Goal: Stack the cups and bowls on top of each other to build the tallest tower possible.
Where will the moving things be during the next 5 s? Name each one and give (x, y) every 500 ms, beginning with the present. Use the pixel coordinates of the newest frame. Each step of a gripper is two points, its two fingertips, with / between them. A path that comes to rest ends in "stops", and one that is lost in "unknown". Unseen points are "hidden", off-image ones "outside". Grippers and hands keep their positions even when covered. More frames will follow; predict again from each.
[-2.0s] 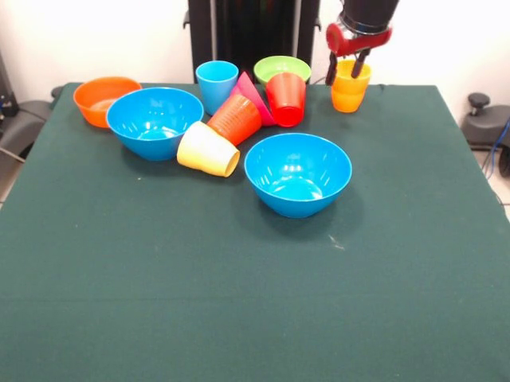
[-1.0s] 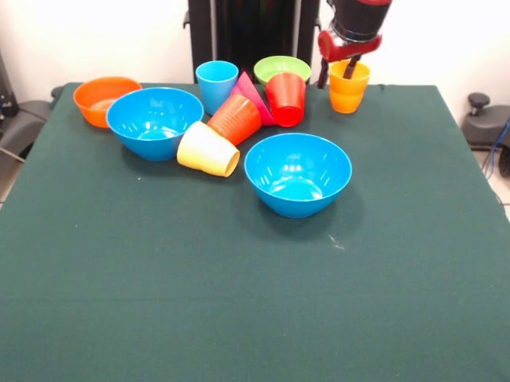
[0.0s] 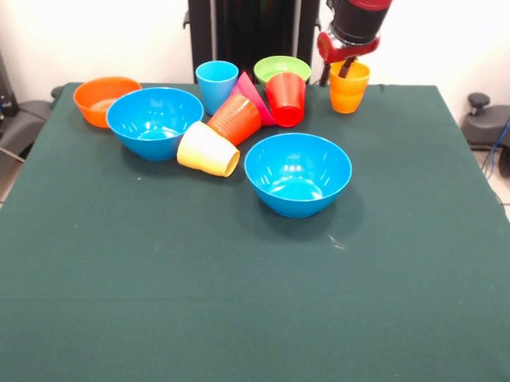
yellow-orange cup: (349, 87) (351, 84) (350, 84) (344, 80) (320, 72) (309, 82) (307, 89) (308, 94) (305, 109) (305, 120) (304, 128)
gripper: (343, 82)/(326, 86) (337, 84)/(337, 84) (338, 84)/(338, 84) (330, 75)/(330, 75) (303, 63)/(303, 63) (288, 72)/(288, 72) (284, 79)/(284, 79) (284, 83)/(284, 83) (282, 97)/(282, 97) (282, 112)/(282, 112) (284, 120)/(284, 120)

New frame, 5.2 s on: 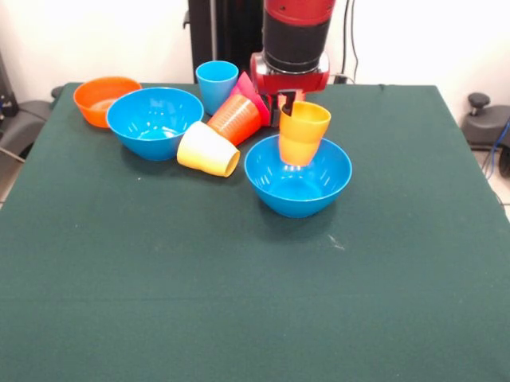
yellow-orange cup: (303, 132) (300, 148) (299, 154) (298, 156) (298, 160) (297, 164) stops
gripper: (282, 126)/(282, 126) (281, 141)/(281, 141) (279, 150)/(279, 150) (278, 155)/(278, 155) (278, 164)/(278, 164) (277, 169)/(277, 169) (277, 170)/(277, 170) (286, 172)/(266, 174) (290, 178)/(265, 180) stops

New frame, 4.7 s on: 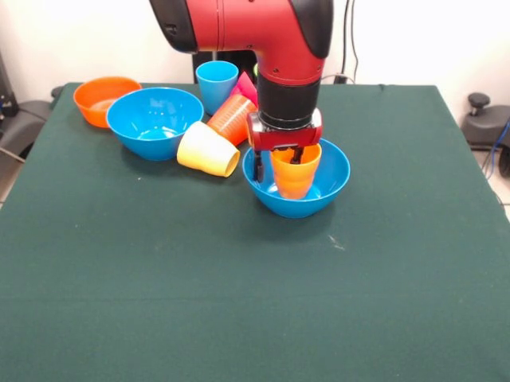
gripper: (291, 179)/(266, 181) (289, 177)/(263, 179) (279, 162)/(250, 163) (273, 145)/(243, 145) (257, 116)/(226, 115) (206, 91)/(176, 89) (180, 97)/(151, 97) (182, 115)/(155, 117) (190, 103)/(169, 116) (181, 105)/(167, 124) (168, 116)/(152, 135)

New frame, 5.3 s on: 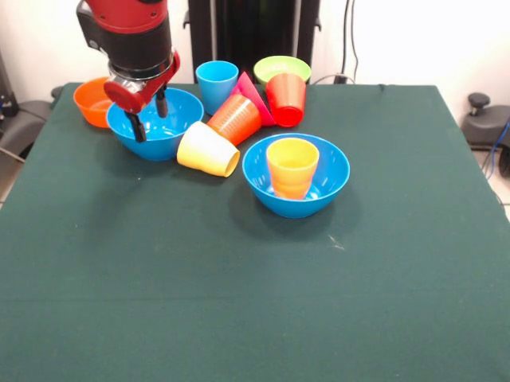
large blue bowl: (155, 123) (155, 123) (155, 123) (154, 121) (153, 116) (152, 113) (151, 113) (150, 107) stops
gripper: (164, 118)/(148, 136) (164, 118)/(149, 136) (158, 131)/(143, 149) (157, 142)/(141, 159) (159, 156)/(144, 173) (169, 161)/(155, 178) (174, 160)/(160, 177) (161, 145)/(147, 163) (147, 133)/(131, 149) (157, 118)/(143, 134) (156, 100)/(142, 117)

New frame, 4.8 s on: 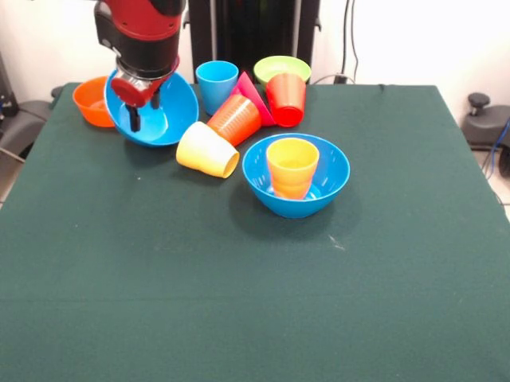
large blue bowl: (151, 103) (151, 103) (151, 103) (151, 103) (151, 103) (151, 103) (164, 96) (163, 99) (163, 79) (166, 84) (164, 89)
orange bowl: (107, 101) (107, 101) (107, 101) (107, 101) (107, 101) (107, 101) (105, 100) (101, 99) (94, 99) stops
blue cup: (217, 87) (217, 87) (217, 87) (217, 87) (217, 87) (217, 87) (218, 86) (216, 83) (226, 78) stops
gripper: (157, 113)/(143, 129) (159, 99)/(146, 116) (168, 103)/(157, 120) (154, 100)/(140, 116) (130, 95)/(114, 109) (122, 80)/(106, 93) (136, 83)/(122, 97) (137, 81)/(123, 96) (133, 87)/(130, 90) (132, 91)/(132, 91) (131, 97)/(131, 97)

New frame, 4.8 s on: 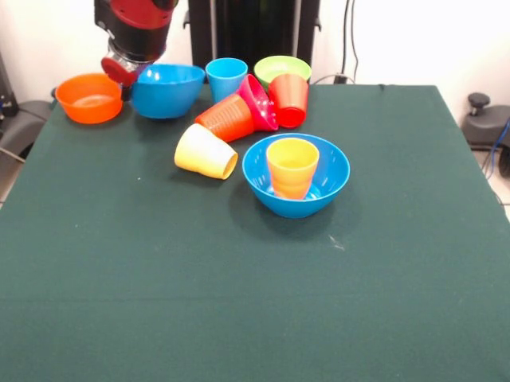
large blue bowl: (167, 90) (158, 87) (153, 76) (163, 69) (182, 53) (209, 49) (255, 66) (293, 74) (305, 49) (309, 60) (306, 64)
gripper: (132, 97)/(132, 97) (120, 88)/(120, 88) (114, 77)/(114, 77) (126, 68)/(126, 68) (144, 56)/(144, 56) (155, 49)/(155, 49) (208, 68)/(208, 68) (249, 72)/(249, 72) (263, 48)/(263, 48) (269, 63)/(269, 63) (264, 69)/(264, 69)

